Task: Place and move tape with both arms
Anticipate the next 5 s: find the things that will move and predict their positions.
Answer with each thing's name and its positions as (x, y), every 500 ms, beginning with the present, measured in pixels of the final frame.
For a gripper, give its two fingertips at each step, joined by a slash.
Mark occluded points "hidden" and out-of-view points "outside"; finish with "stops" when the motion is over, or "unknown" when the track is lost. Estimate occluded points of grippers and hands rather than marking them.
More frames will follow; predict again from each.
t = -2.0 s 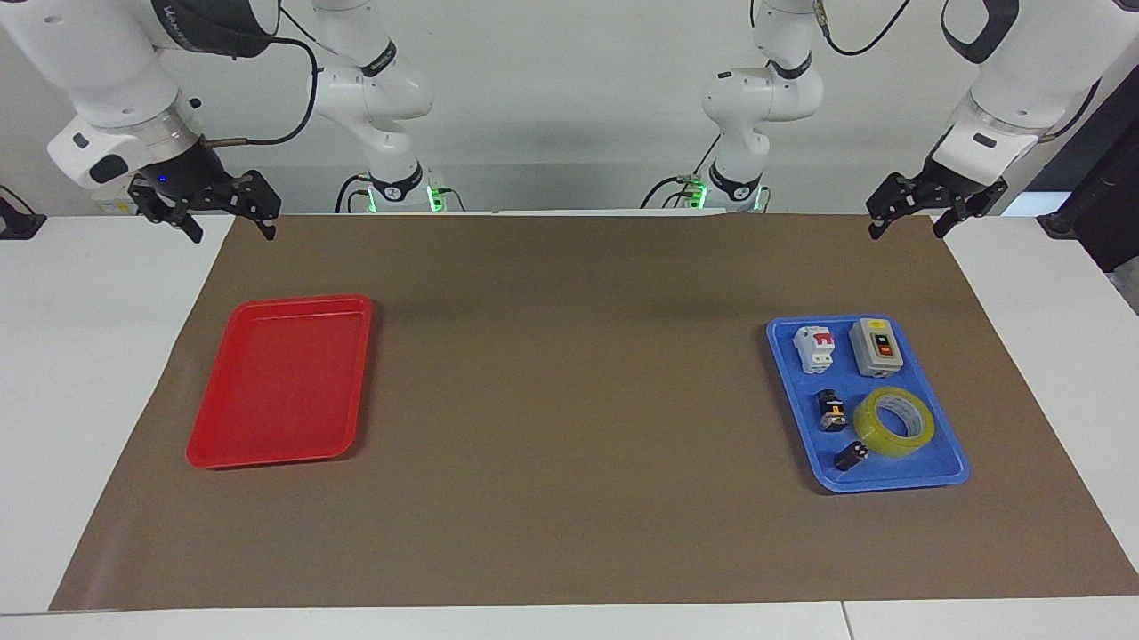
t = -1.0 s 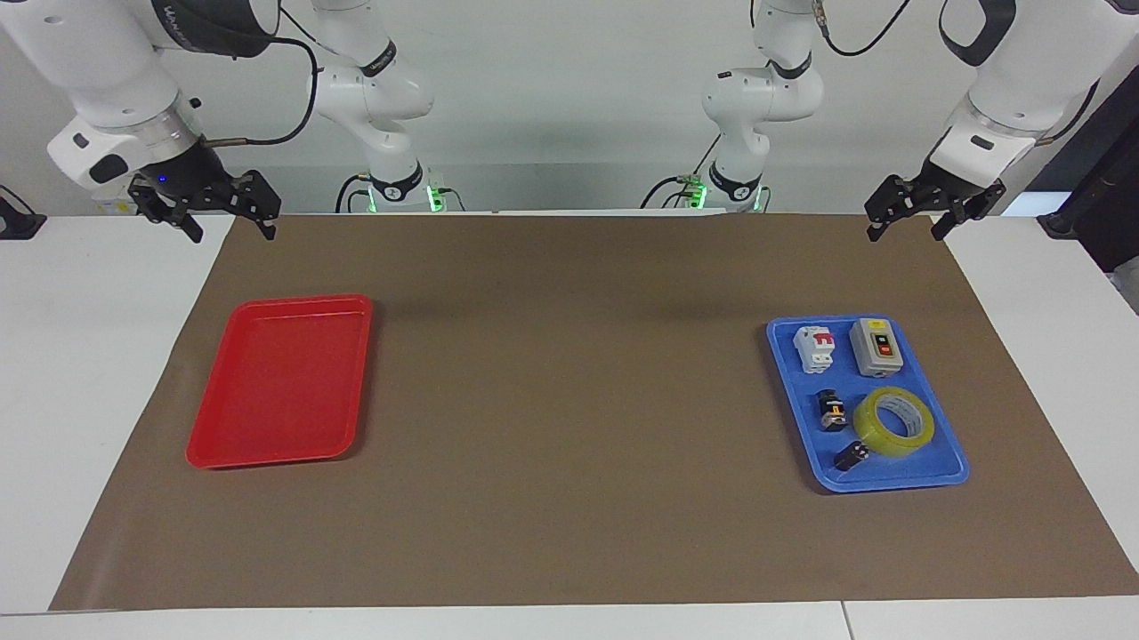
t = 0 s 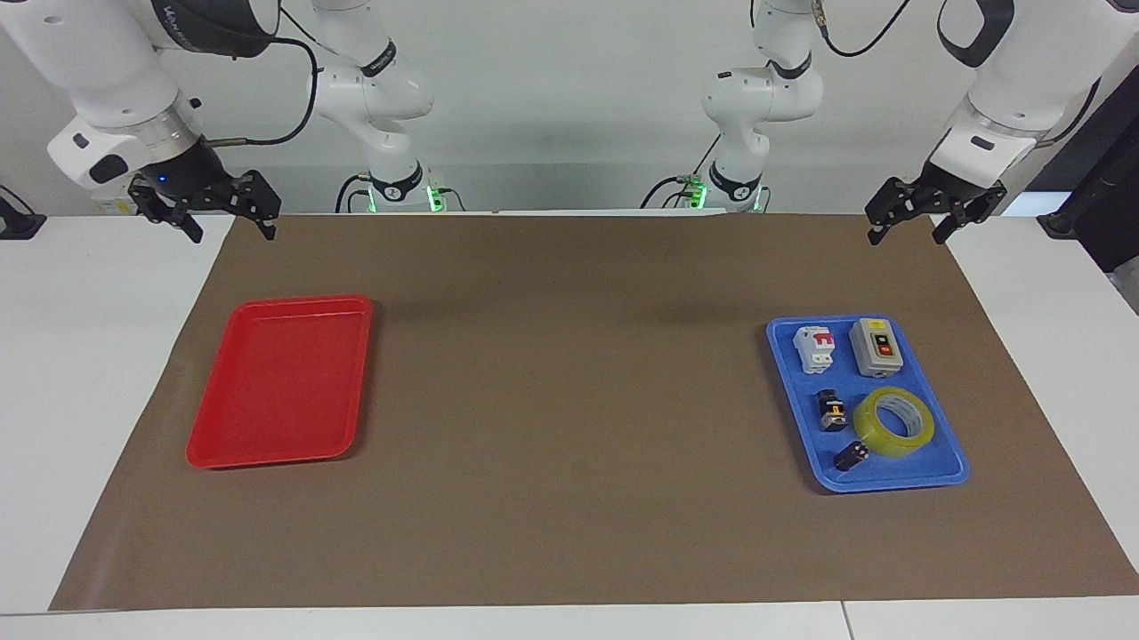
yellow tape roll: (893, 421) (893, 421) (893, 421) (893, 421) (893, 421) (893, 421) (893, 421) (893, 421) (895, 407) (853, 365) (726, 368)
robot's left gripper: (880, 238)/(941, 236) (882, 238)/(942, 236) (888, 253)/(948, 250) (907, 350)/(960, 343) (927, 391)/(972, 378) (899, 408)/(941, 394) (897, 419)/(938, 404) (898, 417)/(922, 408) (915, 406)/(925, 402) (878, 362)/(889, 360) (729, 374)/(739, 371)

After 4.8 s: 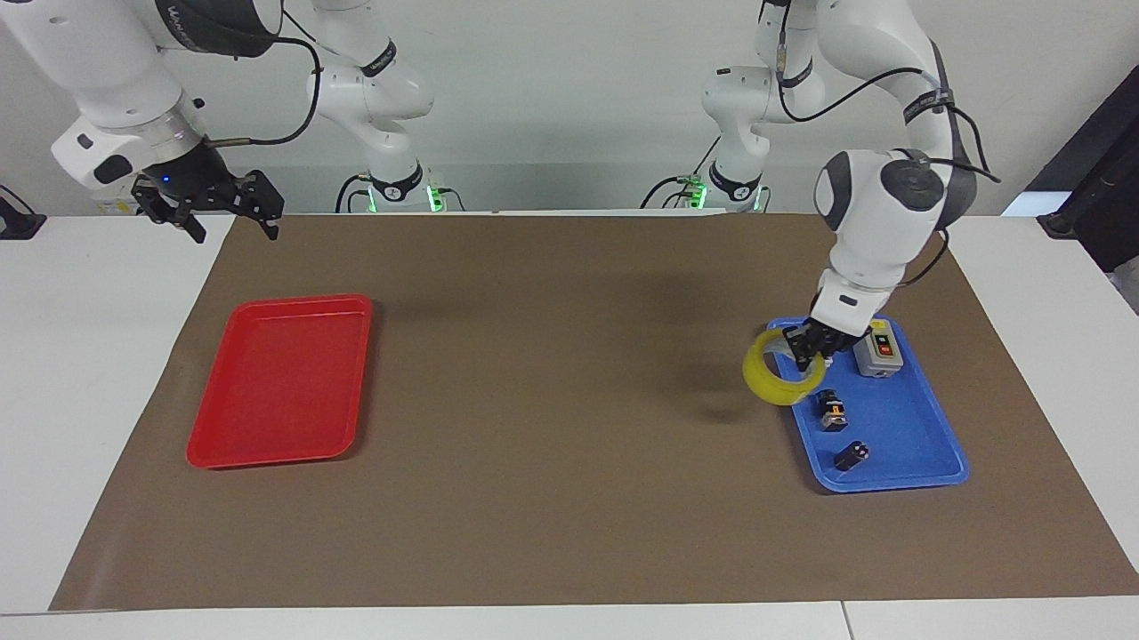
yellow tape roll: (783, 366) (667, 370) (580, 377) (573, 386) stops
robot's left gripper: (806, 368)/(817, 366) (660, 365)/(671, 362) (596, 380)/(607, 377) (590, 390)/(613, 384) (672, 347)/(723, 335) (815, 308)/(867, 303) (885, 262)/(942, 258) (872, 238)/(929, 237) stops
robot's right gripper: (203, 236)/(271, 234) (203, 236)/(271, 234) (203, 236)/(271, 234) (206, 237)/(275, 234) (218, 242)/(286, 237) (268, 256)/(334, 248) (423, 332)/(483, 328) (503, 379)/(555, 376) (518, 375)/(569, 370) (525, 378)/(569, 373) (538, 384)/(556, 382)

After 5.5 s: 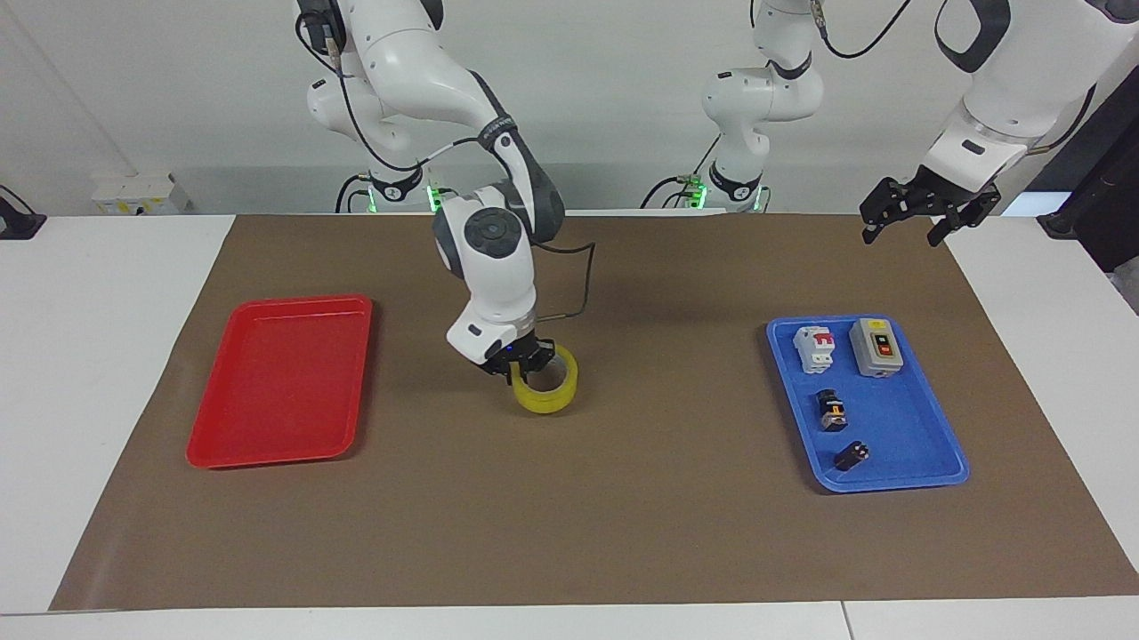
yellow tape roll: (545, 379) (397, 367) (276, 356) (288, 361) stops
robot's right gripper: (508, 381)/(520, 380) (309, 362)/(323, 358) (241, 371)/(253, 367) (255, 375)/(267, 371) (239, 376)/(270, 365) (167, 311)/(232, 294) (170, 238)/(238, 230) (187, 221)/(254, 213) (196, 224)/(264, 217) (185, 234)/(256, 228) (196, 236)/(265, 229)

